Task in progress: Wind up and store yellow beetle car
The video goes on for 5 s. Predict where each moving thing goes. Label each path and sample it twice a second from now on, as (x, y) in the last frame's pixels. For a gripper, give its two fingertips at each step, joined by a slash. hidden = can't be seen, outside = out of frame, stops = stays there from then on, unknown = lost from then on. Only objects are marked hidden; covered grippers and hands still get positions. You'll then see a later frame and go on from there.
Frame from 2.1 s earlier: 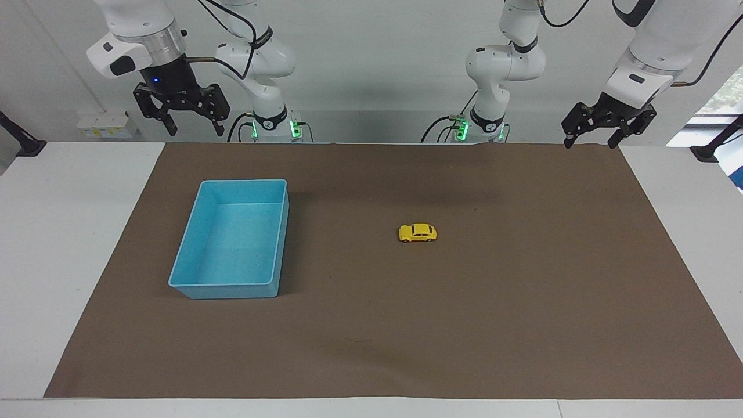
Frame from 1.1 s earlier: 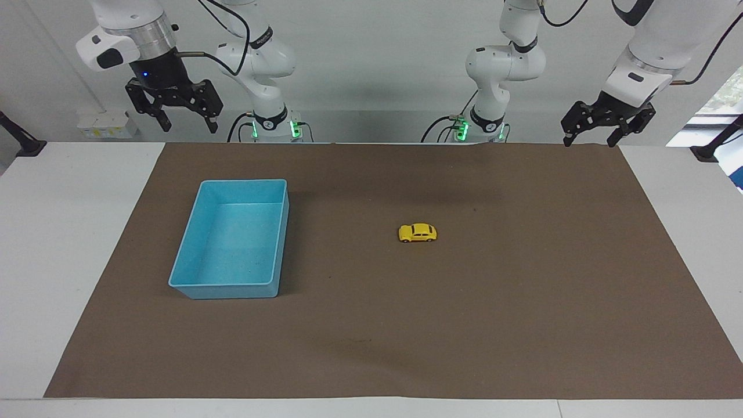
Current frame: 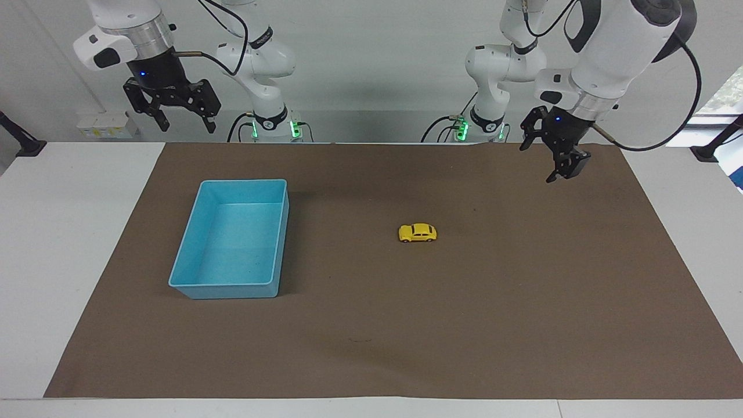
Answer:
yellow toy beetle car: (418, 233) (418, 233) (418, 233) (418, 233) (418, 233) (418, 233) (418, 233) (427, 234) (442, 237) (458, 240) (473, 242)
robot's left gripper: (529, 149)/(555, 177) (502, 179)/(515, 209) (449, 202)/(457, 230) (426, 210)/(435, 235) (419, 217)/(428, 242) (416, 222)/(423, 239) (418, 227)/(422, 238) (427, 228)/(431, 239) (442, 230)/(446, 242) (459, 234)/(463, 246) (477, 237)/(481, 249)

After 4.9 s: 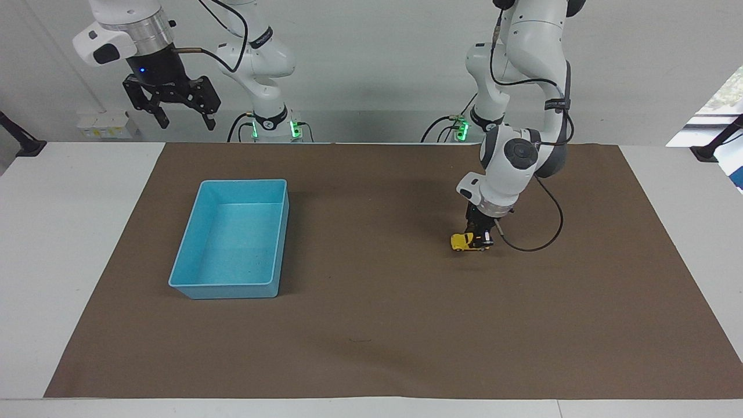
yellow toy beetle car: (470, 242) (480, 244) (451, 244) (371, 244) (321, 246) (303, 246) stops
robot's left gripper: (472, 236)/(476, 248) (485, 238)/(489, 250) (494, 223)/(507, 251) (514, 214)/(543, 238) (543, 207)/(584, 219) (572, 183)/(615, 189) (565, 157)/(606, 160) stops
robot's right gripper: (167, 125)/(211, 127) (167, 125)/(211, 127) (167, 125)/(211, 127) (164, 126)/(208, 127) (168, 127)/(214, 122) (202, 128)/(243, 111) (223, 137)/(252, 112) (246, 164)/(265, 136) (271, 203)/(283, 173) (286, 227)/(295, 197) (296, 240)/(302, 211)

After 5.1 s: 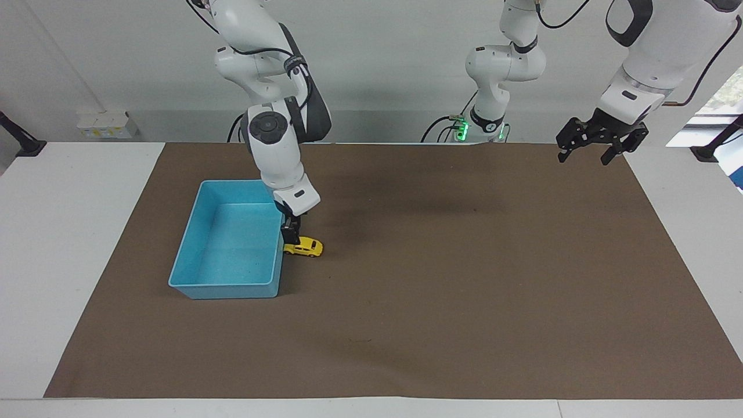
yellow toy beetle car: (303, 246) (303, 246) (303, 246) (306, 245) (316, 244) (317, 241) (301, 231) (264, 222) (250, 223) (246, 224) (241, 228)
robot's right gripper: (296, 242)/(303, 214) (304, 254)/(309, 226) (304, 254)/(307, 232) (304, 251)/(306, 238) (320, 251)/(323, 238) (317, 245)/(320, 232) (301, 225)/(304, 211) (249, 231)/(253, 216) (251, 230)/(254, 217) (244, 229)/(247, 216) (242, 233)/(245, 221)

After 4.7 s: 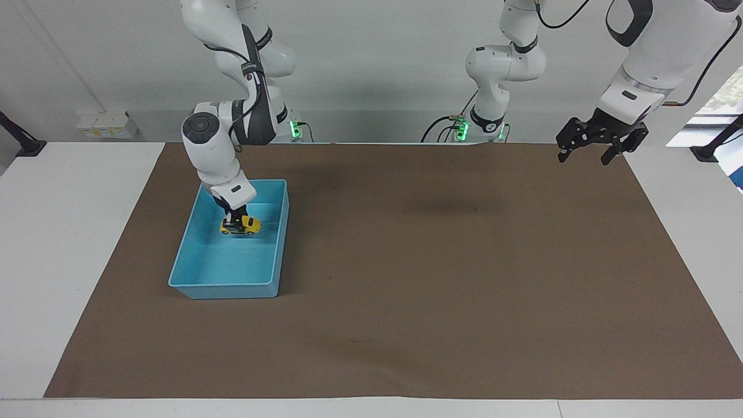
robot's right gripper: (241, 230)/(243, 218) (242, 236)/(245, 223) (245, 239)/(247, 226) (242, 245)/(247, 218) (231, 243)/(240, 215) (220, 243)/(239, 215) (210, 244)/(236, 218) (195, 242)/(228, 218) (180, 213)/(222, 197) (174, 193)/(219, 185) (190, 179)/(231, 177)

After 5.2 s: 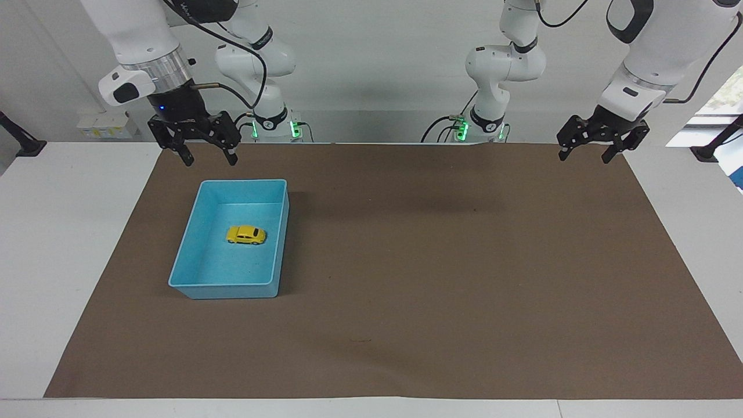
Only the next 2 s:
robot's right gripper: (193, 166)/(234, 165) (179, 157)/(221, 160) (174, 150)/(217, 153) stops

